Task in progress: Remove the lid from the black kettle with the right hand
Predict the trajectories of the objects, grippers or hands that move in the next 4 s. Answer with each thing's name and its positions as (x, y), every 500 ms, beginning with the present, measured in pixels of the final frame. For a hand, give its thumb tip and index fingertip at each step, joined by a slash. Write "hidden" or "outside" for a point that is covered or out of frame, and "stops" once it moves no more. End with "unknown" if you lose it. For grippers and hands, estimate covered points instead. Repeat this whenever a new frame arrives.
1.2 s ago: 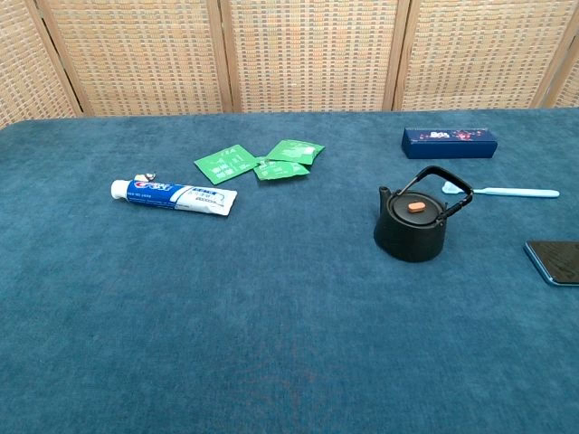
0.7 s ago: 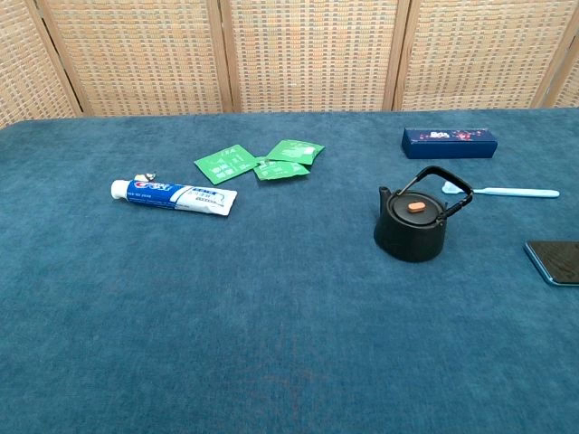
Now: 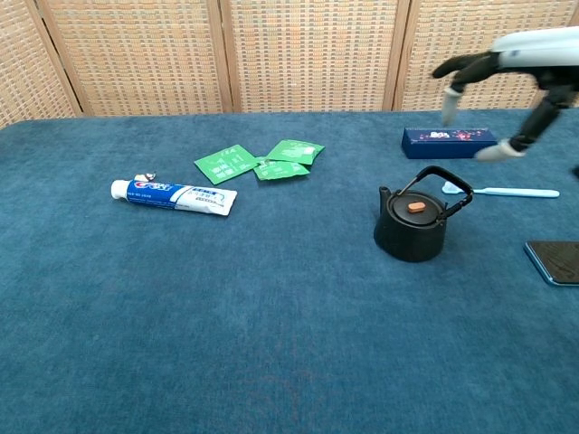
black kettle lid with orange knob: (415, 209) (415, 209) (415, 209) (415, 209) (415, 209) (403, 197) (373, 218) (353, 259) (355, 263)
right robot hand: (478, 156)/(447, 122) (409, 192)/(397, 175) (406, 202)/(396, 189) (416, 210)/(409, 200) (415, 209)/(411, 203) (404, 192)/(398, 186) (375, 214)/(368, 207) (365, 269)/(330, 228) (420, 221)/(360, 151)

